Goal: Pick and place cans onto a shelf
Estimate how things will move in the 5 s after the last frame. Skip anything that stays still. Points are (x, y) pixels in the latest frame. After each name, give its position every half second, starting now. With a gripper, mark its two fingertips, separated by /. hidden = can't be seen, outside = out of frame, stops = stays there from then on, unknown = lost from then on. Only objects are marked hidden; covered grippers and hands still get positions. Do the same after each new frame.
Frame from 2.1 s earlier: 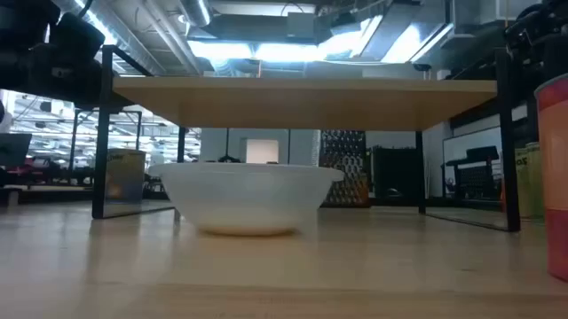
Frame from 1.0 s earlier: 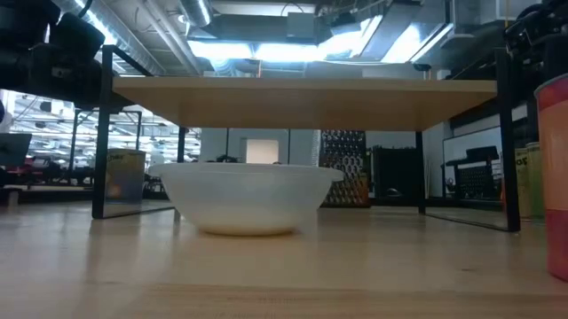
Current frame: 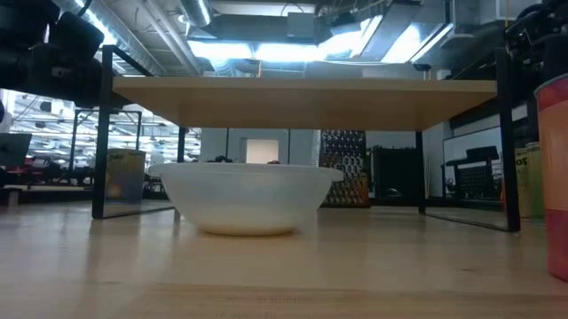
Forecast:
robot's left gripper: (153, 95)/(153, 95) (161, 74)/(160, 73) (160, 43)/(158, 38) (146, 2)/outside (157, 5)/(160, 1) outside (146, 43)/(150, 42) (154, 97)/(157, 97) (142, 136)/(145, 135) (131, 146)/(133, 145) (127, 158)/(129, 157)

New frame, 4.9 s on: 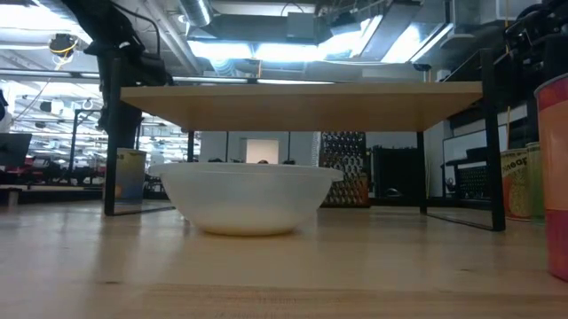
peaches can: (126, 175) (130, 175) (134, 176) (159, 128) (181, 85) (207, 44) (222, 31) (226, 44) (225, 66) (225, 84) (225, 86)
robot's left gripper: (128, 158)/(130, 156) (125, 158)/(125, 158) (134, 151)/(134, 151) (155, 109)/(155, 109) (168, 63)/(168, 63) (189, 30)/(189, 30) (201, 13)/(201, 13) (207, 35)/(207, 35) (210, 64)/(210, 64) (210, 68)/(210, 68) (208, 69)/(212, 68)

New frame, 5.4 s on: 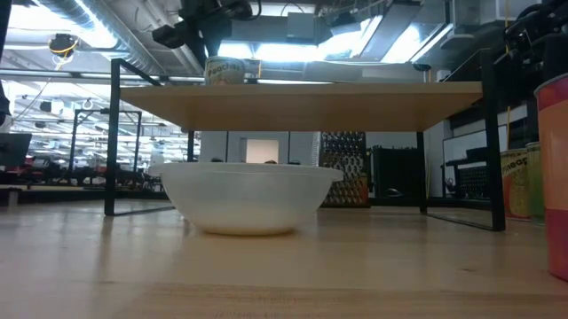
robot's left gripper: (208, 69)/(213, 67) (206, 56)/(211, 53) outside (74, 14)/(76, 8) outside outside outside outside outside outside outside

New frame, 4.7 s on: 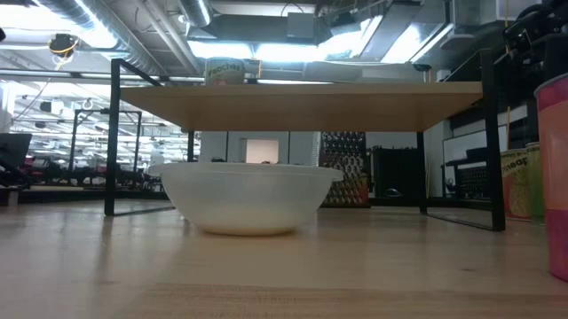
green oranges can: hidden hidden hidden hidden hidden hidden (184, 9) (187, 42) (185, 62) (186, 72) (186, 75)
robot's left gripper: outside outside outside outside outside outside (168, 3)/(168, 3) (181, 44)/(181, 44) (174, 52)/(174, 51) (177, 65)/(177, 65) (177, 65)/(178, 65)

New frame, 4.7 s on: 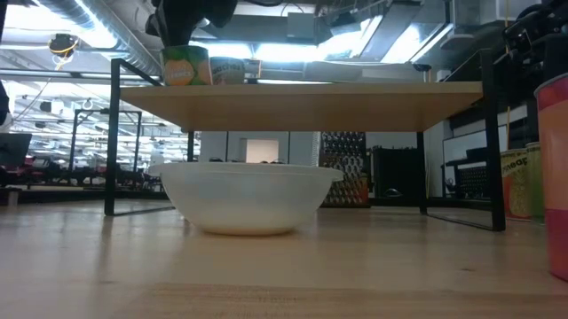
robot's left gripper: (177, 65)/(177, 65) (177, 65)/(178, 65) (177, 66)/(179, 64) (181, 66)/(183, 64) (179, 46)/(180, 43) (165, 4)/outside (166, 25)/(164, 21) (175, 28)/(172, 24) (176, 17)/(173, 13) stops
robot's right gripper: (449, 78)/(443, 82) (449, 78)/(443, 82) (449, 78)/(443, 82) (449, 78)/(443, 82) (449, 78)/(443, 82) (450, 77)/(443, 81) (450, 61)/(444, 69) (456, 23)/(450, 33) (454, 19)/(450, 30) outside/(463, 8) (475, 9)/(470, 29)

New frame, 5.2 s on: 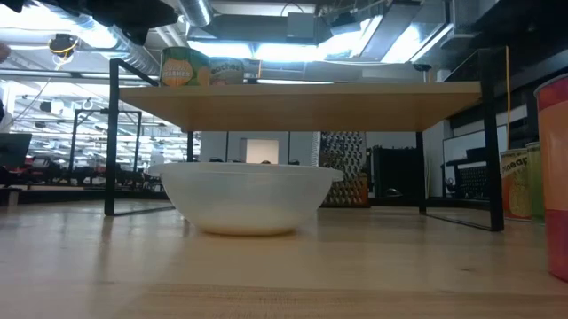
pineapple can: (521, 184) (521, 184) (521, 184) (521, 184) (521, 184) (521, 184) (521, 184) (520, 184) (520, 184) (517, 164) (486, 117)
robot's right gripper: (478, 26)/(473, 43) (487, 76)/(494, 90) (497, 106)/(510, 116) (508, 134)/(521, 137) (512, 152)/(525, 150) (518, 157)/(526, 155) (522, 156)/(526, 155) (524, 155)/(526, 155) (528, 155)/(528, 155) (526, 126)/(526, 126) (493, 85)/(493, 85)

